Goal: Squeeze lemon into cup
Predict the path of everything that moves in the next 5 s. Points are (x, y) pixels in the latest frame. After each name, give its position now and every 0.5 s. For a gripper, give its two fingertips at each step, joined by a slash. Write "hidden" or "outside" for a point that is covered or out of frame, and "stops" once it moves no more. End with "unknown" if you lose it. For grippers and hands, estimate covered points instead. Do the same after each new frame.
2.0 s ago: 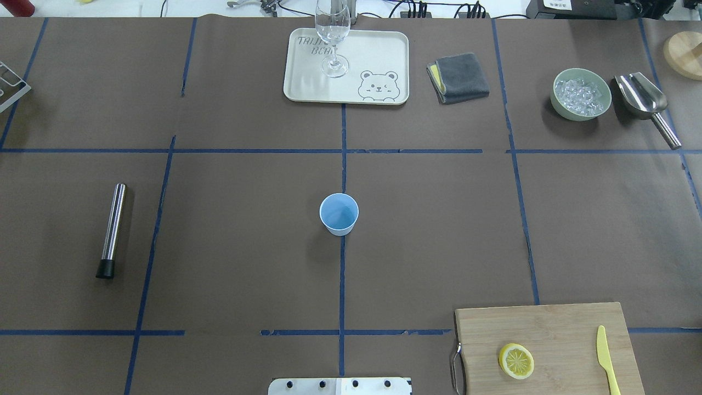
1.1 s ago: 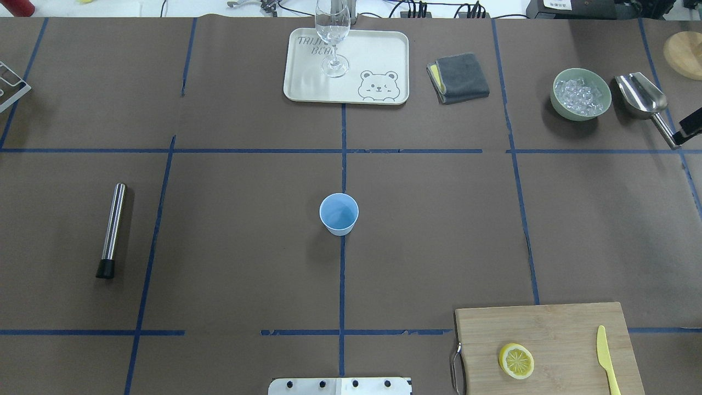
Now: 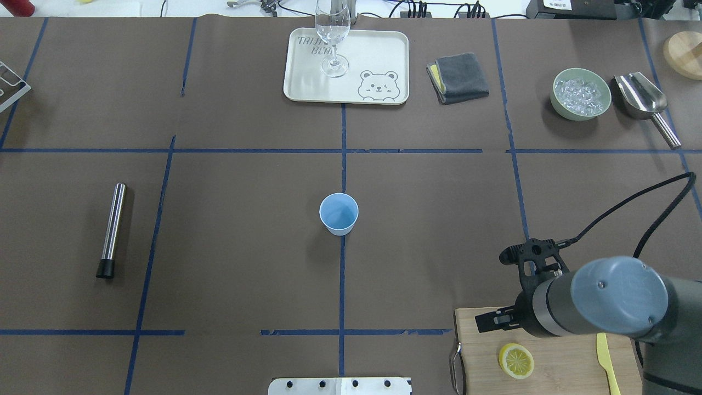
yellow lemon slice: (518, 362) (518, 362) (518, 362) (518, 362) (518, 362) (518, 362) (518, 362) (518, 362) (518, 362) (518, 356) (514, 344)
robot's right gripper: (485, 323)/(529, 315) (486, 347)/(533, 344) (510, 355)/(554, 352) (501, 356)/(545, 353) (493, 353)/(537, 349) (494, 353)/(538, 350) (496, 354)/(538, 351) (498, 355)/(535, 353) (500, 356)/(530, 354) (502, 352)/(526, 351) (498, 338)/(522, 337)

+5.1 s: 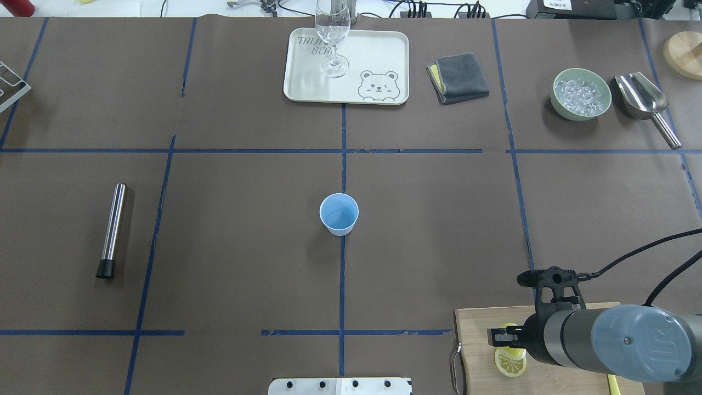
yellow lemon slice: (513, 341) (470, 309) (413, 268) (354, 226) (329, 208) (332, 210) (337, 213) (339, 216) stops
robot's left gripper: outside outside outside outside outside outside outside outside outside (18, 157)/(55, 160) (87, 195)/(126, 194)
robot's right gripper: (493, 334)/(517, 334) (454, 302)/(478, 304) (389, 245)/(411, 249) (333, 207)/(355, 212) (320, 201)/(341, 206) (324, 202)/(344, 207) (328, 204)/(349, 209) (326, 204)/(355, 211) (323, 203)/(357, 212) (347, 203)/(391, 215) (390, 202)/(435, 213)

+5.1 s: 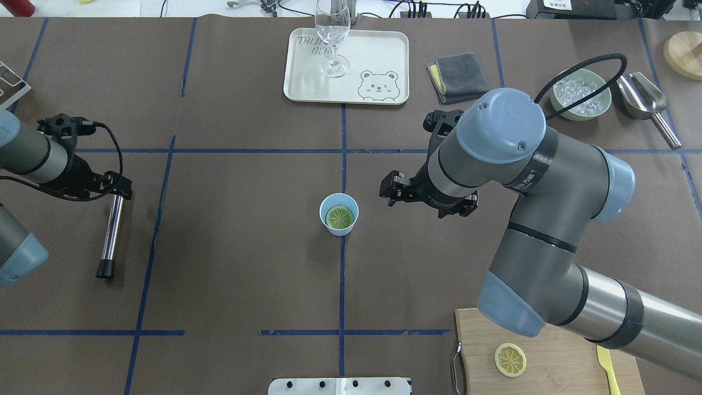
steel muddler with black tip: (112, 232) (110, 232) (125, 225) (183, 213) (268, 187) (322, 157) (328, 161) (327, 170) (332, 175) (339, 183) (341, 189)
robot's left gripper: (94, 198)/(132, 198) (106, 203)/(133, 204) (124, 198)/(136, 198) (190, 174)/(202, 175) (288, 152)/(299, 155) (333, 117)/(345, 124) (325, 130)/(339, 136) (320, 140)/(334, 146) (336, 142)/(351, 148) (337, 153)/(351, 158) (337, 164)/(350, 170)
robot's right gripper: (392, 202)/(438, 213) (395, 203)/(440, 213) (397, 204)/(442, 215) (400, 201)/(446, 212) (417, 193)/(462, 205) (444, 182)/(489, 193) (457, 169)/(503, 181) (460, 163)/(506, 175) stops

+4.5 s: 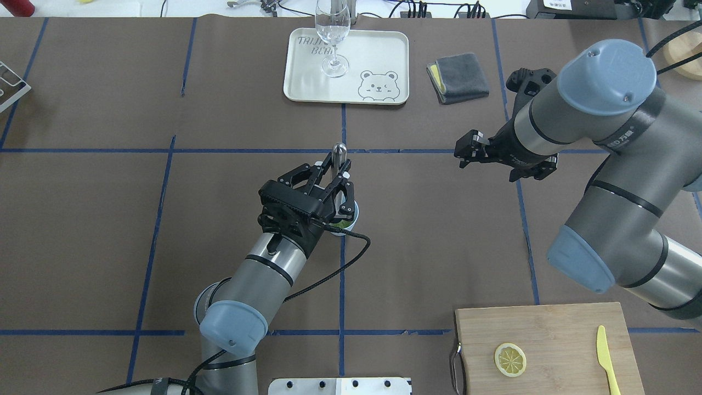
steel muddler with black tip: (340, 183) (341, 190) (344, 190) (331, 138) (283, 111) (201, 114) (144, 132) (105, 158) (65, 184) (73, 204) (93, 223)
robot's left gripper: (337, 154)/(351, 160) (337, 165)/(350, 171) (341, 163)/(355, 169) (332, 115)/(348, 122) (271, 74)/(288, 80) (202, 81)/(214, 87) (123, 101)/(134, 105) (64, 153)/(75, 155) (57, 163)/(70, 164) (73, 164)/(86, 165) (104, 196)/(116, 197)
robot's right gripper: (464, 164)/(509, 177) (463, 164)/(509, 176) (462, 163)/(508, 176) (463, 164)/(509, 176) (470, 167)/(515, 179) (477, 170)/(522, 183) (479, 171)/(524, 184) stops

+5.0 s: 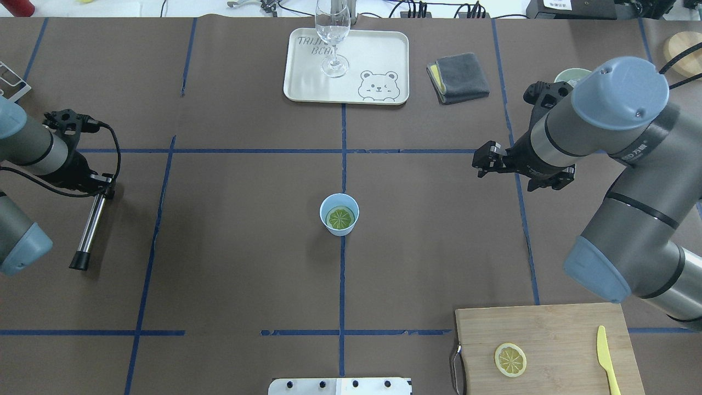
robot's left gripper: (103, 195)/(115, 196) (104, 199)/(115, 200) (103, 197)/(115, 199) (93, 194)/(122, 197) (67, 170)/(107, 175) (6, 142)/(44, 152) outside outside outside outside outside
robot's right gripper: (482, 174)/(527, 186) (481, 174)/(527, 186) (481, 174)/(526, 186) (481, 174)/(526, 186) (492, 172)/(538, 184) (551, 163)/(599, 167) (643, 164)/(694, 161) (699, 165)/outside outside outside outside

